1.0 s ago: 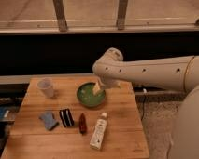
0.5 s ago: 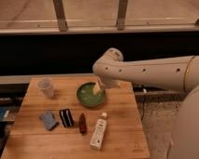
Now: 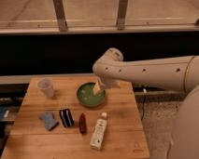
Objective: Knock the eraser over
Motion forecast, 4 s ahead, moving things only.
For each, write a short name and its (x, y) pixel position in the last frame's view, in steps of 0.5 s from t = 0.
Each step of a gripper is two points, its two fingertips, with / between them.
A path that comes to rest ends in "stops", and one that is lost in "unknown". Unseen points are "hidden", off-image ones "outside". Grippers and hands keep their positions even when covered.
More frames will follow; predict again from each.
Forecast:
black and white striped eraser: (67, 118) (67, 118) (67, 118) (67, 118) (67, 118) (66, 118) (65, 117) (64, 117) (57, 114)
robot's right gripper: (96, 93)/(116, 86) (96, 92)/(117, 85) (89, 97)/(109, 88) (85, 104)/(105, 96) (81, 108)/(102, 102) (81, 109)/(101, 102) (78, 116)/(98, 108) (74, 119)/(93, 110) (63, 116)/(83, 106)

